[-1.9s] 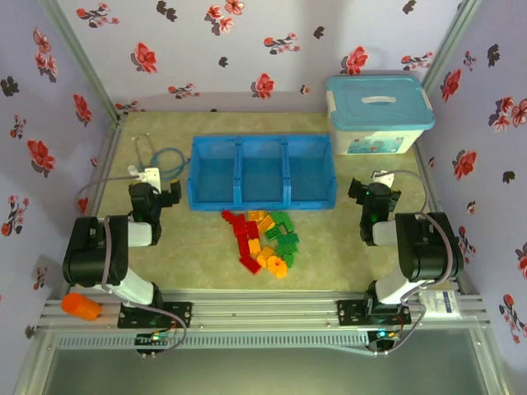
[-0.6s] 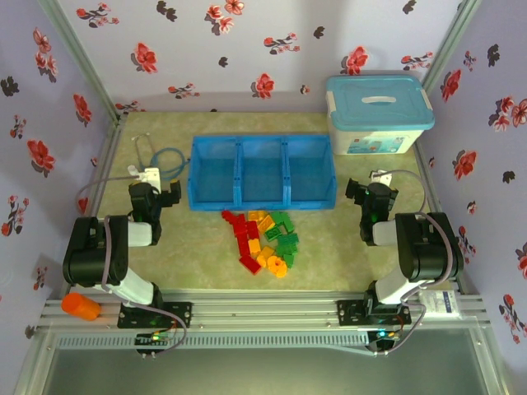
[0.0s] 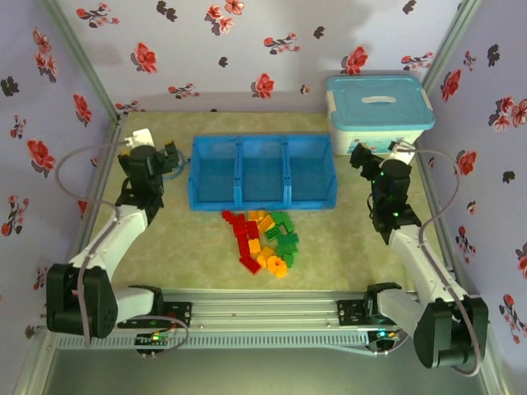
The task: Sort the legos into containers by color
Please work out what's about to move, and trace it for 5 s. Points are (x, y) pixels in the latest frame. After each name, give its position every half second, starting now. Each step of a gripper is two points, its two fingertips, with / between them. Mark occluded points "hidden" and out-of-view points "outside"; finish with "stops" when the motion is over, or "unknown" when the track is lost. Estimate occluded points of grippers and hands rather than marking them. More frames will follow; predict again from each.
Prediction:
robot's left gripper: (133, 152)/(165, 144) (174, 180)/(203, 176) (213, 222)/(236, 224) (232, 255)/(255, 257) (237, 262)/(256, 261) (242, 262)/(258, 260) (226, 264)/(241, 262) (232, 262)/(249, 260) (233, 264)/(250, 263) (234, 264)/(248, 263) (234, 264)/(243, 263)
robot's right gripper: (364, 147)/(393, 159) (342, 180)/(368, 193) (324, 202)/(348, 209) (313, 213)/(338, 218) (314, 215)/(338, 220) stops

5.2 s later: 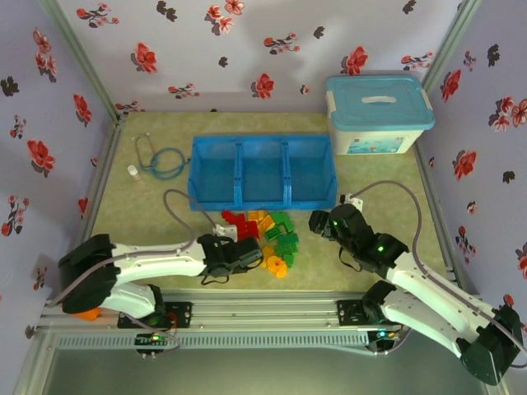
red rectangular lego brick: hidden hidden (207, 179) (210, 180) (214, 183) (219, 187) stops
robot's left gripper: (229, 260)/(238, 259) (209, 222)/(218, 221) (201, 182)/(210, 180) (207, 176)/(216, 175) (209, 182)/(218, 181) (204, 179)/(222, 177) (191, 190)/(210, 186) (180, 221)/(199, 216) (178, 228)/(197, 222) (178, 231)/(196, 226) (178, 232)/(196, 227)
robot's right gripper: (316, 215)/(338, 221) (314, 219)/(336, 225) (311, 223)/(332, 228) (309, 224)/(331, 229) (308, 225)/(329, 229) (307, 227)/(329, 231) (290, 228)/(311, 228) (256, 233)/(276, 230) (243, 243)/(260, 239) (247, 245)/(261, 242) (252, 245)/(260, 244)

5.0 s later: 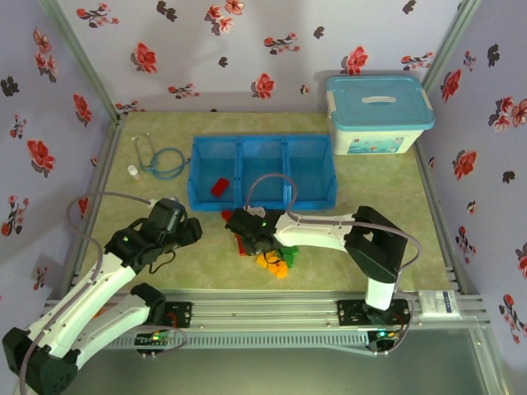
robot's left gripper: (178, 232)/(196, 227) (182, 234)/(199, 230) (189, 240)/(206, 237) (189, 240)/(206, 236) (188, 239)/(205, 235) (194, 239)/(211, 236) (203, 241)/(220, 238) (206, 242)/(222, 240) stops
robot's right gripper: (252, 245)/(260, 244) (254, 204)/(262, 203) (261, 174)/(268, 173) (260, 171)/(267, 171) (254, 163)/(271, 162) (273, 188)/(293, 185) (294, 242)/(312, 241) (283, 252)/(299, 252) (285, 256)/(298, 256) (283, 256)/(295, 257) (286, 257)/(300, 258)

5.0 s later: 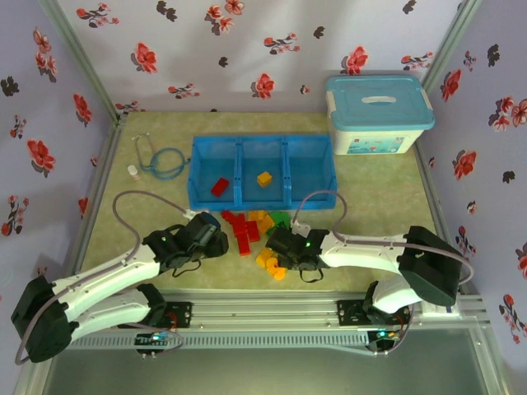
small green lego brick: hidden hidden hidden hidden (312, 185) (304, 190) (300, 193) hidden hidden (300, 193) (300, 193)
robot's left gripper: (207, 243)/(223, 241) (207, 244)/(224, 241) (208, 244)/(225, 242) (211, 245)/(228, 244) (214, 248)/(231, 248) (217, 250)/(234, 250) (220, 246)/(238, 245) (226, 244)/(244, 243) (224, 240)/(241, 238) (216, 242)/(233, 239) (212, 243)/(229, 239)
robot's right gripper: (286, 257)/(300, 258) (293, 259)/(303, 260) (301, 243)/(311, 244) (318, 191)/(327, 194) (306, 177)/(314, 178) (297, 167)/(316, 169) (291, 163)/(313, 164) (283, 236)/(305, 230) (271, 267)/(291, 257) (267, 272)/(285, 263) (267, 269)/(278, 264)

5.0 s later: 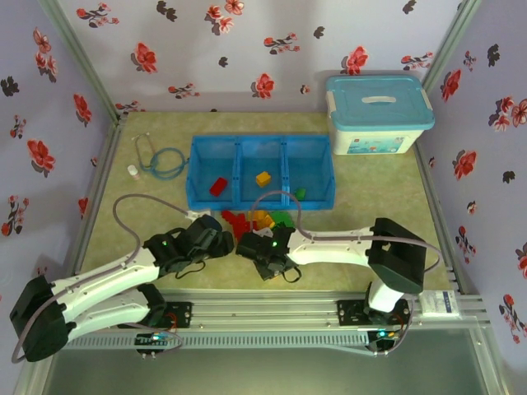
yellow rounded lego piece: (273, 267) hidden (263, 176) stops
robot's left gripper: (212, 243)/(229, 239) (210, 243)/(227, 240) (197, 240)/(215, 237) (192, 241)/(209, 238) (191, 241)/(209, 238) (195, 243)/(213, 240) (216, 246)/(235, 245) (236, 243)/(254, 244) (239, 244)/(247, 244) (225, 225)/(234, 224) (207, 180)/(215, 178)
robot's right gripper: (267, 269)/(278, 263) (263, 204)/(275, 200) (258, 177)/(269, 175) (260, 175)/(271, 173) (256, 172)/(272, 169) (254, 164)/(272, 160) (272, 181)/(292, 177) (288, 197)/(308, 195) (293, 199)/(313, 198) (297, 208)/(316, 209) (293, 222)/(311, 223)

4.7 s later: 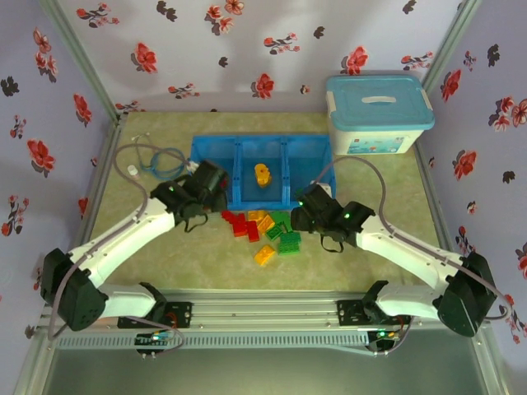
long green lego brick: (289, 249) (289, 249) (289, 249) (289, 249) (289, 249) (288, 249) (288, 250) hidden hidden hidden (310, 175)
robot's left gripper: (212, 199)/(220, 198) (207, 175)/(214, 174) (206, 173)/(216, 172) (200, 167)/(218, 165) (187, 189)/(206, 185) (183, 216)/(202, 212) (182, 221)/(202, 216) (189, 228)/(208, 224) (199, 232)/(219, 230) (221, 240)/(240, 243) (235, 249)/(253, 253)
robot's right gripper: (298, 217)/(317, 218) (290, 226)/(309, 226) (291, 233)/(311, 234) (288, 236)/(314, 237) (283, 242)/(308, 241) (278, 245)/(301, 245) (279, 245)/(299, 246) (279, 248)/(299, 249) (284, 241)/(302, 243) (313, 182)/(331, 187) (302, 171)/(319, 174)

